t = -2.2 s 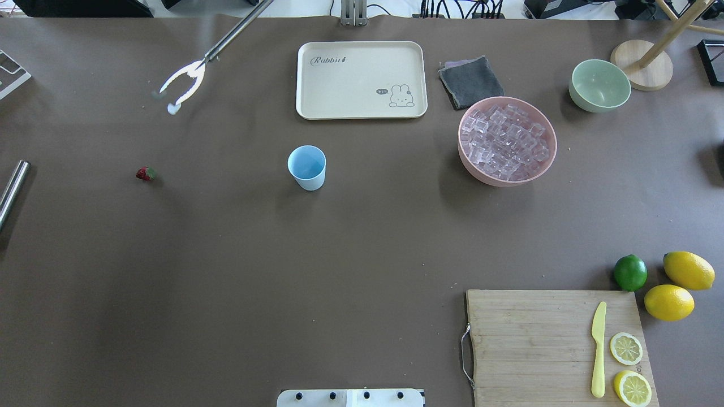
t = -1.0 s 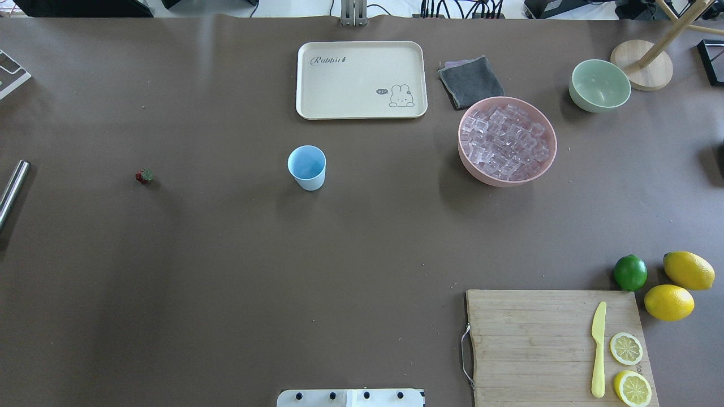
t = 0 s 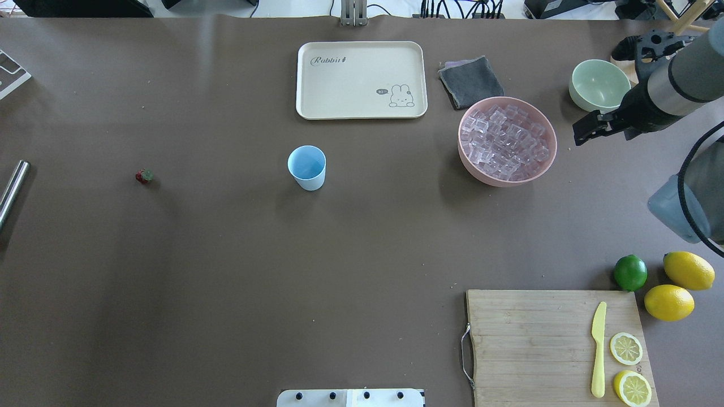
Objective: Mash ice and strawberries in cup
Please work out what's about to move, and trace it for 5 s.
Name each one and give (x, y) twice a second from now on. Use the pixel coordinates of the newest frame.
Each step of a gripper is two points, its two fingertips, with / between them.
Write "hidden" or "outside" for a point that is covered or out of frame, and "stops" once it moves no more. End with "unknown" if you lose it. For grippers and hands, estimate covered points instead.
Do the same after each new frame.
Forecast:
clear ice cube: (477, 141) (477, 141) (477, 141) (477, 141) (477, 141) (477, 141) (477, 141) (477, 141) (478, 139) (461, 131) (407, 137)
robot's right gripper: (576, 141)/(622, 136) (510, 150)/(555, 148) (490, 145)/(535, 145) (487, 146)/(527, 128) (480, 135)/(510, 107) (478, 133)/(503, 102) (476, 131)/(495, 107) (473, 134)/(487, 116) (476, 128)/(482, 121) (470, 120)/(477, 113) (421, 128)/(429, 123)

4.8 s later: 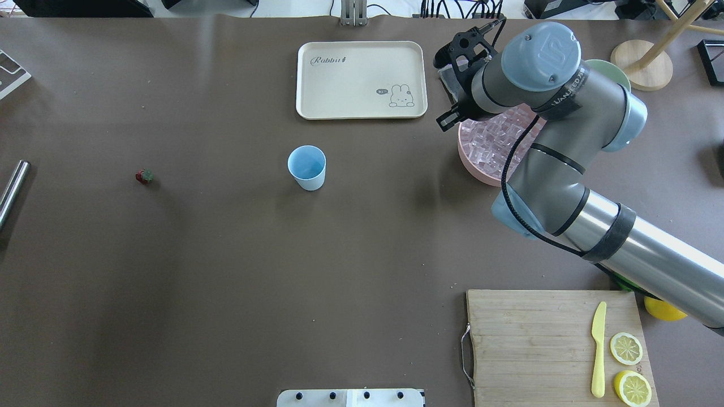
clear ice cube: (441, 125) (363, 150) (292, 164) (278, 163) (277, 163) hidden hidden (307, 172) stops
robot's right gripper: (447, 121)/(455, 115) (377, 145)/(387, 141) (314, 157)/(324, 154) (303, 154)/(314, 151) (300, 155)/(311, 153) (291, 166)/(315, 159) (316, 162)/(358, 146) (402, 146)/(442, 131) (469, 124)/(507, 105) (489, 122)/(518, 94) (490, 127)/(511, 101)

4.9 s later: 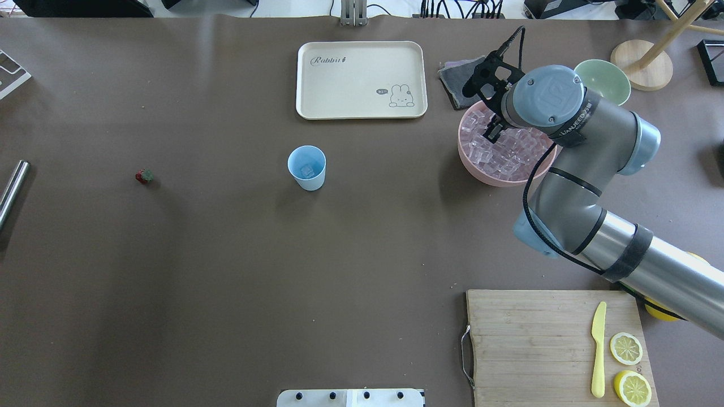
robot's right gripper: (491, 126)/(513, 100) (488, 129)/(506, 106) (490, 131)/(506, 111) (492, 126)/(500, 116) (488, 117)/(495, 108) (440, 130)/(450, 123) (343, 167)/(355, 162) (308, 184)/(320, 179) (302, 168)/(314, 165) stops

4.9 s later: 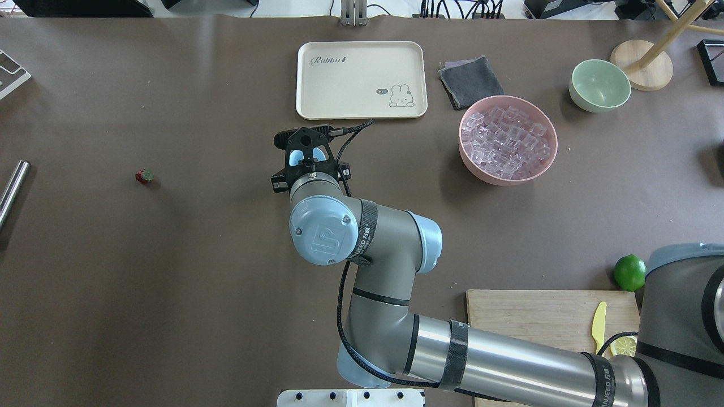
robot's right gripper: (301, 164)/(314, 162) (292, 168)/(326, 163) (316, 173)/(358, 160) (381, 152)/(418, 131) (452, 147)/(483, 121) (472, 155)/(499, 124) (476, 142)/(502, 114) (491, 143)/(510, 113) (495, 153)/(510, 123) (507, 140)/(523, 113) (499, 111)/(533, 101)

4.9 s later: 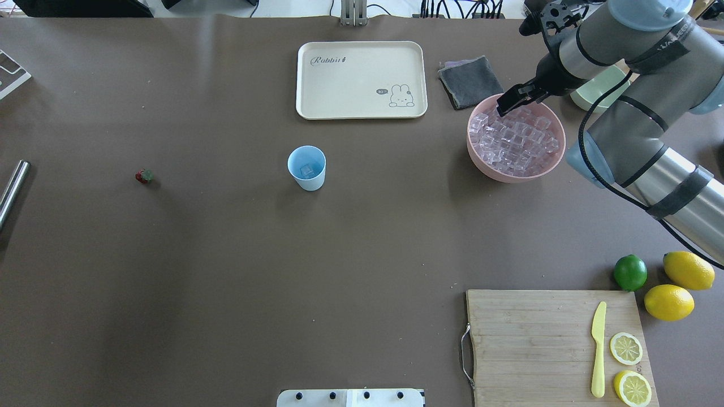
robot's right gripper: (500, 113)/(532, 101) (502, 108)/(543, 112) (476, 121)/(514, 136) (474, 144)/(507, 157) (489, 142)/(517, 150) (485, 136)/(513, 145) (479, 132)/(506, 142) (478, 142)/(500, 149) (478, 147)/(498, 153) (480, 151)/(495, 156) (488, 150)/(498, 153)

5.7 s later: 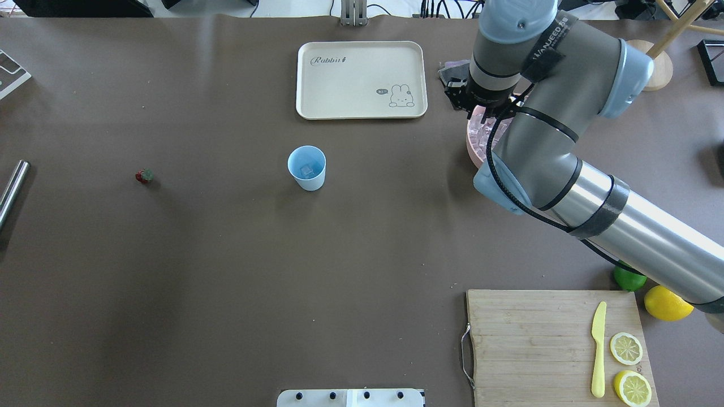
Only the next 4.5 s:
clear ice cube: (477, 114) (403, 107) hidden hidden hidden (310, 171) stops
robot's left gripper: outside outside outside outside outside outside outside outside/(34, 101) (95, 92)/(139, 91) (94, 103)/(137, 105)
robot's right gripper: (469, 116)/(479, 119) (385, 107)/(396, 110) (326, 130)/(337, 131) (297, 142)/(308, 144) (290, 142)/(318, 146) (353, 112)/(396, 114) (514, 75)/(554, 67) (691, 86)/outside outside outside

